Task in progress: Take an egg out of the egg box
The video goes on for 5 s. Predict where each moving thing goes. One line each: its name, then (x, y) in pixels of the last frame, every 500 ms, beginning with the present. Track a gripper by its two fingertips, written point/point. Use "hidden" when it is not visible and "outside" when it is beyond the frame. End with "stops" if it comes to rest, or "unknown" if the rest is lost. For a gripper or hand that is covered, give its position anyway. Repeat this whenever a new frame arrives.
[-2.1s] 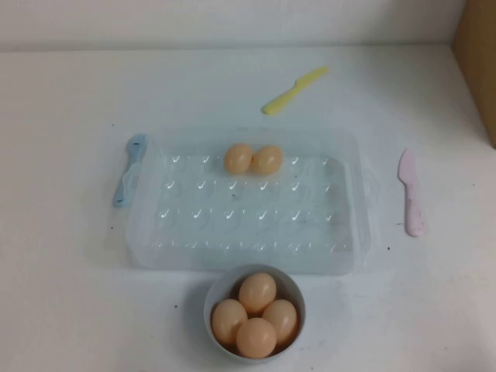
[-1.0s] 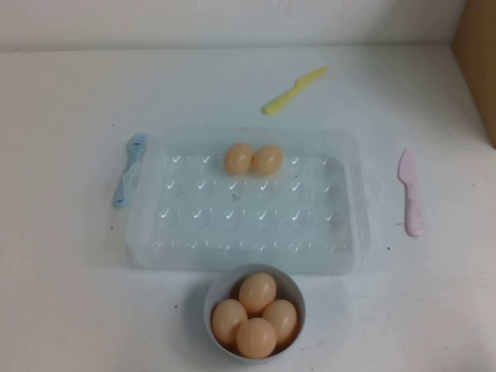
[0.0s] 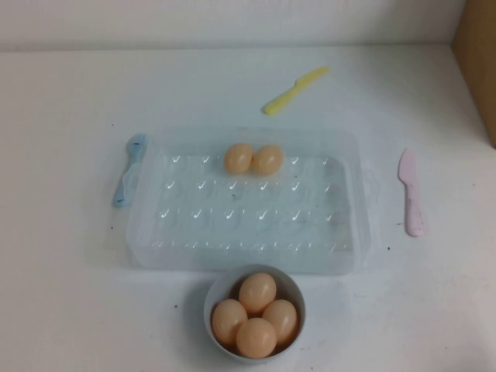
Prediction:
robot's left gripper: outside (22, 300)/(22, 300) (71, 201)/(71, 201) (201, 140)/(201, 140) (225, 138)/(244, 159) (236, 146)/(256, 162) (222, 134)/(243, 145) (229, 150)/(249, 160) (228, 151)/(248, 159) (221, 146)/(240, 155) (241, 142)/(260, 159)

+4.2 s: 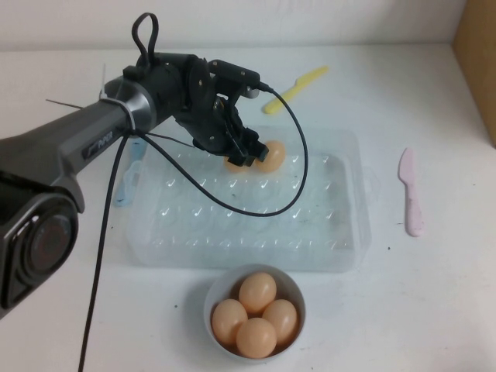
brown egg: (238, 157) hidden hidden hidden hidden hidden (233, 281) stops
robot's left gripper: (229, 151)/(247, 160) (222, 128)/(241, 140) (245, 191)/(264, 211) (253, 270)/(273, 292) (231, 259)/(251, 280) (227, 264)/(257, 294) (205, 216)/(222, 234) (138, 219)/(138, 219) (32, 235)/(33, 235) (35, 250)/(35, 250) outside

